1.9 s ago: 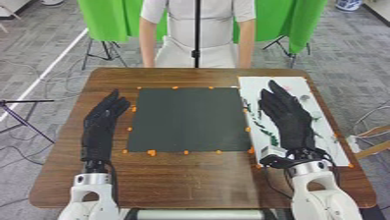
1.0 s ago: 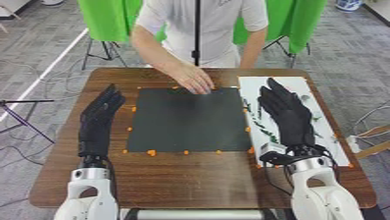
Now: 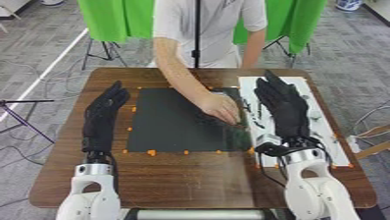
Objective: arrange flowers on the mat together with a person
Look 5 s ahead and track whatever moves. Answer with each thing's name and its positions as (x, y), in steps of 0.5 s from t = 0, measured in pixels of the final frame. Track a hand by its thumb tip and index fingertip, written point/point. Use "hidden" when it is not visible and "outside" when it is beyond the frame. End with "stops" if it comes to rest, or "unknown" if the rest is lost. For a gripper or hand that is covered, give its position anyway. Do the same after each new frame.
green leafy sprig: (238, 133) (197, 134) (157, 134) stops
left robot hand: (129, 95)/(119, 81) (132, 94)/(123, 81) (136, 93)/(127, 80) (138, 94)/(129, 82) (135, 94)/(127, 82) (135, 95)/(127, 83) (135, 96)/(127, 83) (134, 97)/(126, 84) (134, 99)/(126, 85) stops
right robot hand: (255, 91)/(258, 79) (254, 91)/(257, 79) (253, 92)/(256, 80) (254, 95)/(256, 83) (254, 95)/(256, 83) (258, 95)/(261, 82) (278, 97)/(284, 78) (308, 117)/(317, 106) (319, 136)/(335, 124) (321, 147)/(336, 135) (318, 147)/(329, 138)
human hand on the left: (235, 113)/(238, 122) (197, 118)/(198, 126) (160, 123)/(158, 131) (166, 119)/(150, 130) (162, 123)/(153, 128) (157, 90)/(143, 98) (154, 71)/(146, 74) outside outside outside outside

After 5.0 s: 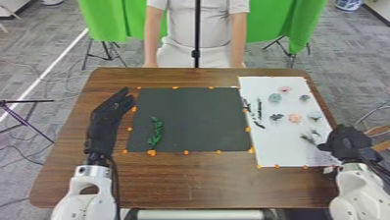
olive branched sprig with buds: (318, 144) (274, 138) (229, 133) (185, 127) (182, 131) (180, 134) stops
left robot hand: (135, 101)/(127, 88) (130, 106)/(122, 93) (125, 110)/(118, 97) (121, 115)/(113, 102) (122, 115)/(115, 102) (124, 113)/(117, 100) (124, 112)/(118, 99) (125, 112)/(118, 98) (125, 112)/(117, 98) stops
right robot hand: (318, 147)/(329, 138) (274, 141)/(285, 133) (230, 135)/(240, 128) (186, 130)/(196, 122) (181, 132)/(191, 126) (177, 133)/(189, 127) (174, 132)/(188, 125) (175, 127)/(190, 121) (207, 119)/(219, 111) (239, 112)/(248, 100) (263, 107)/(271, 93)

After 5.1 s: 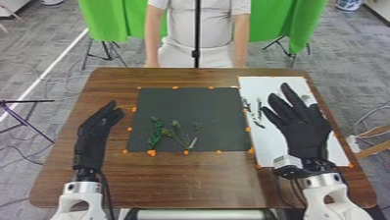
dark forked sprig: (255, 112) (255, 112) (255, 112) (256, 113) (226, 123) (214, 130) stops
left robot hand: (123, 114)/(114, 101) (121, 112)/(112, 99) (119, 111)/(110, 98) (117, 110)/(102, 96) (116, 109)/(101, 96) (116, 110)/(102, 96) (116, 110)/(103, 97) (117, 110)/(104, 97) (117, 109)/(105, 97) stops
right robot hand: (262, 109)/(271, 94) (263, 106)/(271, 94) (264, 104)/(272, 94) (265, 104)/(272, 95) (264, 106)/(271, 96) (263, 107)/(270, 97) (261, 108)/(268, 99) (260, 109)/(267, 99) (258, 110)/(265, 101) (257, 113)/(263, 103) (265, 109)/(270, 98)
human hand on the left: outside (147, 60)/(141, 67) (203, 75)/(203, 82) (239, 97)/(238, 103) (221, 110)/(218, 114) (215, 116)/(211, 123) (215, 117)/(211, 125) (216, 116)/(211, 125) (209, 106)/(205, 115) (176, 60)/(172, 67) outside

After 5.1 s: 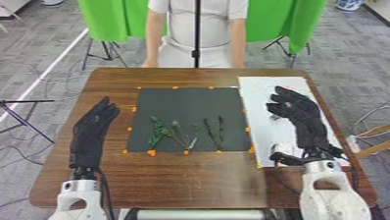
left robot hand: (119, 109)/(108, 97) (119, 111)/(107, 98) (119, 112)/(107, 99) (119, 112)/(108, 98) (119, 111)/(108, 97) (113, 112)/(102, 98) (98, 116)/(86, 103) (87, 120)/(74, 107) (93, 118)/(80, 106) (96, 117)/(83, 105) (97, 117)/(85, 106)
right robot hand: (267, 108)/(272, 97) (263, 103)/(267, 93) (279, 111)/(285, 95) (277, 115)/(281, 102) (276, 120)/(277, 109) (258, 115)/(257, 106) (216, 97)/(212, 89) (174, 89)/(167, 81) (140, 119)/(132, 110) (143, 131)/(135, 123) (155, 125)/(145, 115)

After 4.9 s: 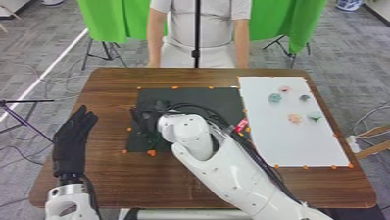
peach flower: (295, 119) (295, 119) (295, 119) hidden hidden hidden hidden hidden hidden hidden (157, 110)
left robot hand: (97, 117)/(84, 106) (99, 116)/(88, 105) (102, 116)/(91, 104) (110, 114)/(100, 102) (121, 111)/(110, 99) (128, 110)/(117, 97) (127, 111)/(116, 97) (125, 111)/(114, 98) (122, 111)/(110, 98) (118, 112)/(107, 98) (116, 112)/(104, 98)
right robot hand: (144, 133)/(134, 124) (196, 93)/(187, 79) (247, 54)/(240, 35) (262, 67)/(260, 49) (268, 92)/(271, 77) (272, 113)/(280, 101) (270, 114)/(277, 103) stops
human hand on the left: outside outside outside outside outside (181, 61)/(177, 68) (254, 96)/(251, 106) (280, 110)/(279, 119) (236, 108)/(234, 116) (191, 107)/(188, 113) (157, 103)/(153, 108)

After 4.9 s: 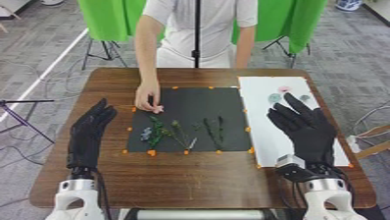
right robot hand: (268, 115)/(275, 104) (267, 115)/(275, 105) (267, 115)/(274, 105) (268, 115)/(276, 105) (302, 89)/(307, 71) (315, 104)/(323, 89) (316, 117)/(323, 105) (315, 120)/(318, 111) (292, 95)/(293, 85) (209, 94)/(206, 86) (169, 114)/(162, 104)
human hand on the left: (156, 106)/(152, 110) (160, 94)/(155, 100) (163, 81)/(158, 89) (156, 68)/(151, 73) outside outside outside outside outside outside outside

